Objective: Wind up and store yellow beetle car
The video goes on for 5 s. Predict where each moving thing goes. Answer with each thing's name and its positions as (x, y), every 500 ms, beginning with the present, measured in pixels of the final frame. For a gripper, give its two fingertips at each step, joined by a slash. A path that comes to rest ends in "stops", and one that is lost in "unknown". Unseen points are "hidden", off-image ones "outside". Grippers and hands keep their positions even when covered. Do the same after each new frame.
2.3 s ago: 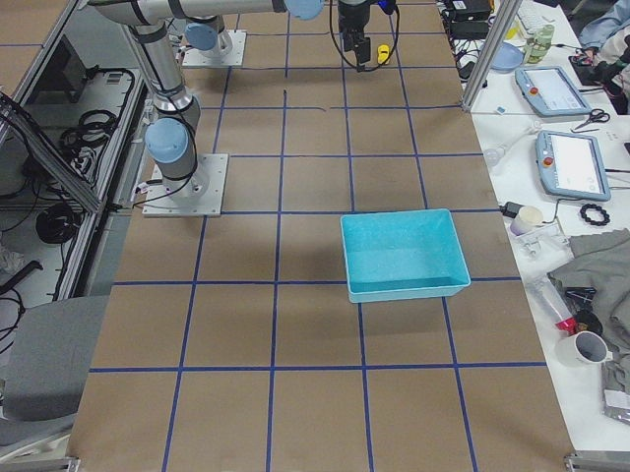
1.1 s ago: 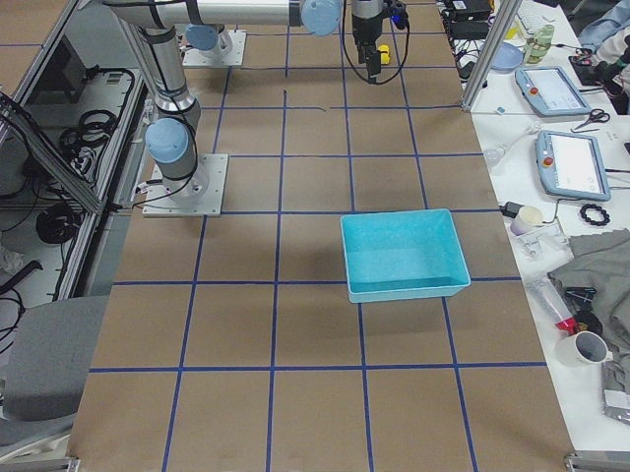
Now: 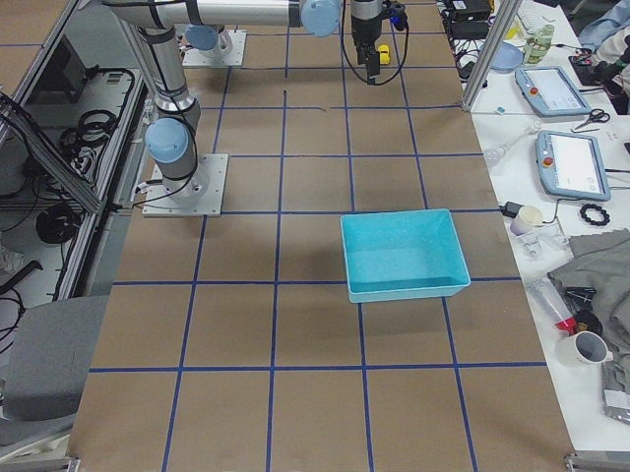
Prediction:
robot's left gripper: outside outside outside outside (360, 1)/(381, 6) (371, 26)/(392, 27) (373, 43)/(393, 43) (372, 52)/(392, 53) (380, 53)/(389, 53) (383, 53)/(393, 52) (379, 63)/(389, 63)

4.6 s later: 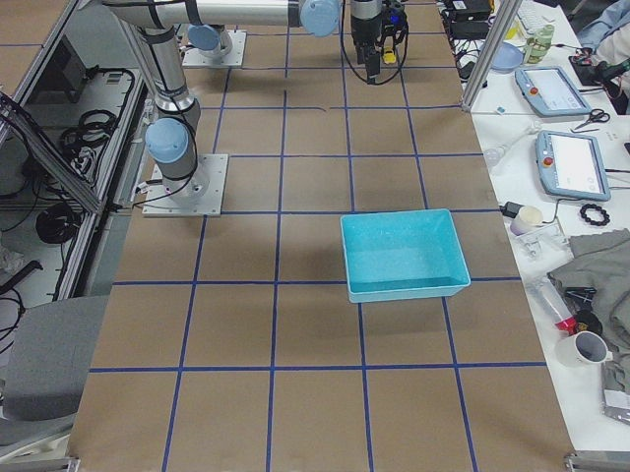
yellow beetle car: (389, 55) (385, 61) (383, 62) (381, 61) (378, 51) hidden hidden hidden hidden hidden (368, 95)
robot's left gripper: (383, 56)/(393, 55) (377, 66)/(387, 66) (375, 68)/(385, 69) (375, 61)/(385, 61) (374, 51)/(383, 52) (371, 41)/(380, 42) (367, 35)/(376, 36) (366, 27)/(375, 27) (368, 14)/(387, 13) outside outside

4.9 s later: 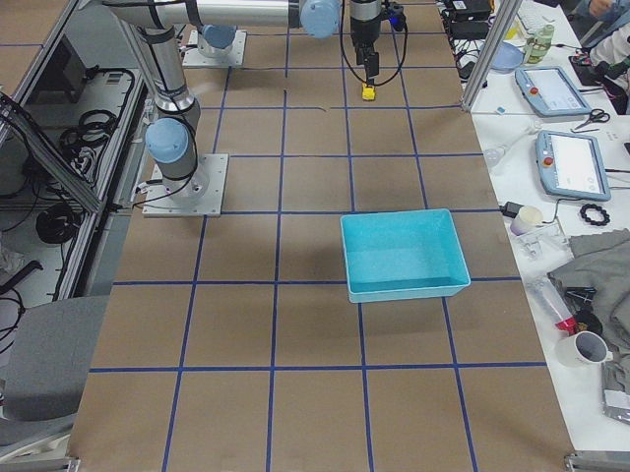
yellow beetle car: (368, 90) (369, 120) (369, 128) (369, 132) (369, 132) (369, 132) (369, 132) (372, 137) (384, 157) (397, 178) (401, 210)
robot's right gripper: (361, 66)/(370, 85) (361, 66)/(370, 85) (363, 67)/(372, 85) (366, 82)/(384, 99) (367, 101)/(391, 110) (361, 115)/(385, 119) (356, 125)/(378, 127) (359, 130)/(376, 131) (377, 123)/(390, 123) (391, 154)/(405, 155) (391, 215)/(406, 216)

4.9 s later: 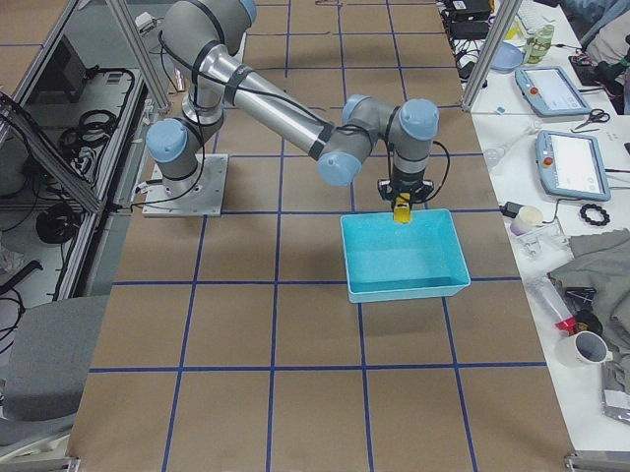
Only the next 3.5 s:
yellow beetle car: (402, 207) (395, 228) (389, 248) (386, 258) stops
robot's right gripper: (393, 205)/(408, 206) (383, 249)/(398, 250) (380, 255)/(394, 254) (379, 242)/(408, 242) (389, 164)/(419, 170) (376, 90)/(401, 99) (359, 61)/(373, 77) (353, 63)/(363, 79)

